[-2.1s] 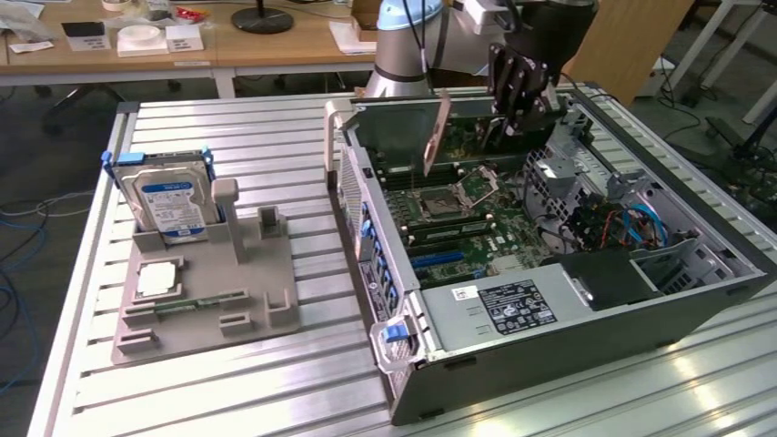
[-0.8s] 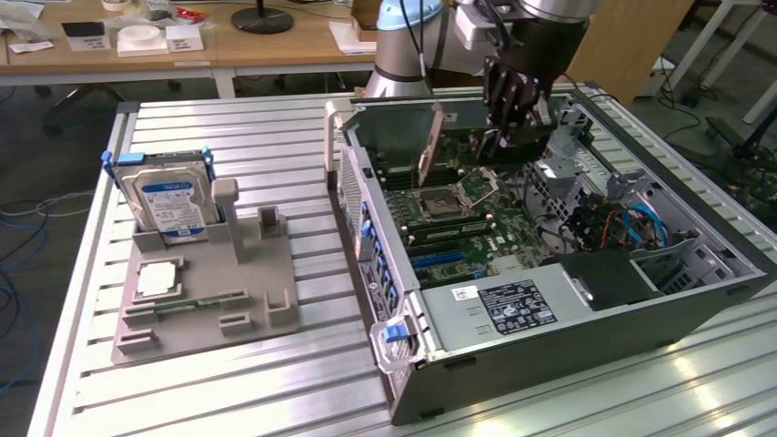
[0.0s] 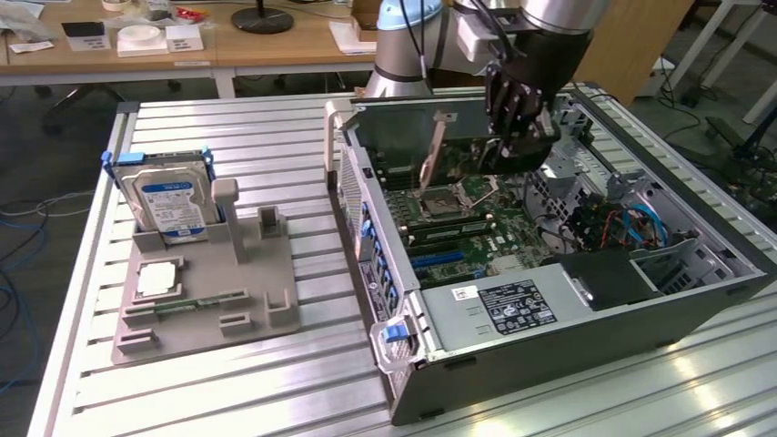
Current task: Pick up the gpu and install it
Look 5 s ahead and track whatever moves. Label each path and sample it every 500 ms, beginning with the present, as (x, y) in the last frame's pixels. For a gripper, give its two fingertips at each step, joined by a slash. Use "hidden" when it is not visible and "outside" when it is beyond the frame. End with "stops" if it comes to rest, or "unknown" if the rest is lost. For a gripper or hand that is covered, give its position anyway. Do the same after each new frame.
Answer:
graphics card: (488, 155) (487, 160) (484, 168) (481, 175) (478, 182) (477, 186) (476, 190) (476, 193) stops
gripper: (493, 154)/(498, 164) (491, 158)/(496, 168) (488, 165)/(494, 175) (484, 171)/(489, 181) (484, 178)/(489, 188) (484, 183)/(490, 193) (481, 185)/(487, 196) (482, 189)/(487, 199) stops

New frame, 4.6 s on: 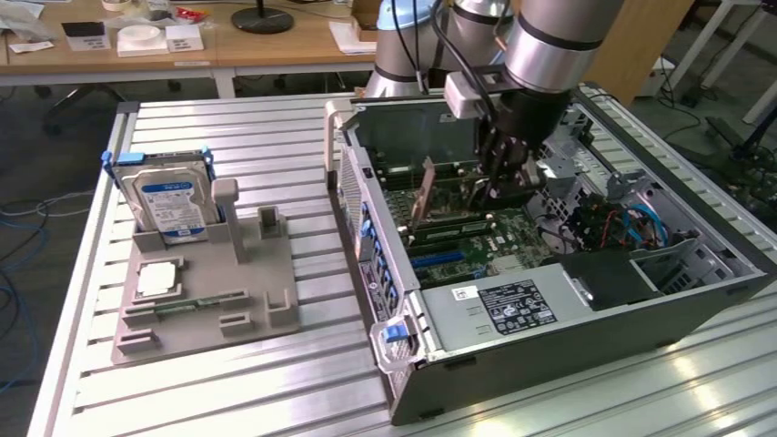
graphics card: (476, 197) (475, 198) (475, 200) (475, 202) (475, 203) (475, 204) (475, 205) (472, 206) (471, 208) stops
gripper: (482, 192)/(487, 202) (482, 194)/(488, 204) (481, 195)/(487, 206) (481, 198)/(486, 208) (481, 198)/(486, 209) (481, 198)/(486, 209) (482, 200)/(487, 211) (479, 202)/(485, 212) (477, 203)/(482, 214) stops

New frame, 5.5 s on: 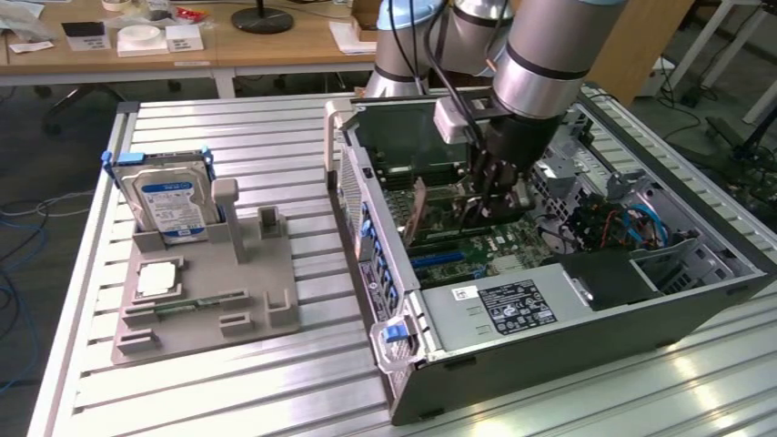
graphics card: (466, 214) (464, 216) (461, 219) (459, 221) (456, 223) (455, 225) (453, 227) (450, 229) stops
gripper: (474, 209)/(479, 220) (472, 212)/(477, 223) (471, 215)/(476, 225) (470, 217)/(475, 228) (466, 220)/(471, 231) (465, 222)/(470, 233) (463, 224)/(468, 235) stops

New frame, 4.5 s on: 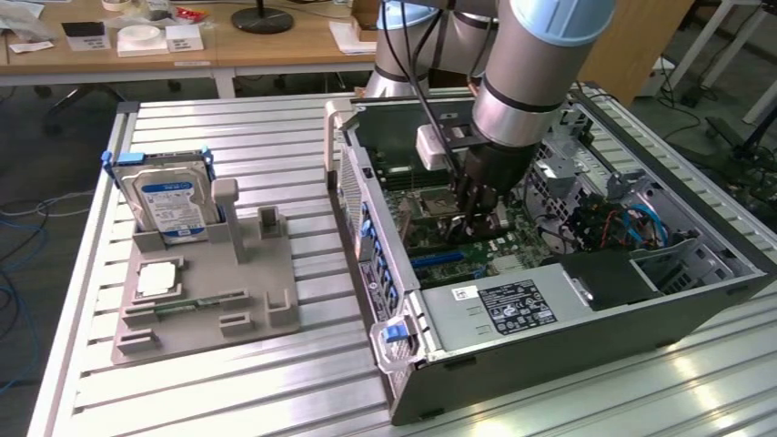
graphics card: (449, 229) (448, 231) (446, 233) (444, 235) (442, 237) (440, 237) (437, 238) (435, 239) stops
gripper: (460, 227)/(464, 238) (459, 228)/(463, 239) (456, 229)/(461, 240) (455, 231)/(460, 242) (453, 234)/(457, 244) (450, 235)/(455, 246) (449, 235)/(454, 246) (446, 236)/(451, 246) stops

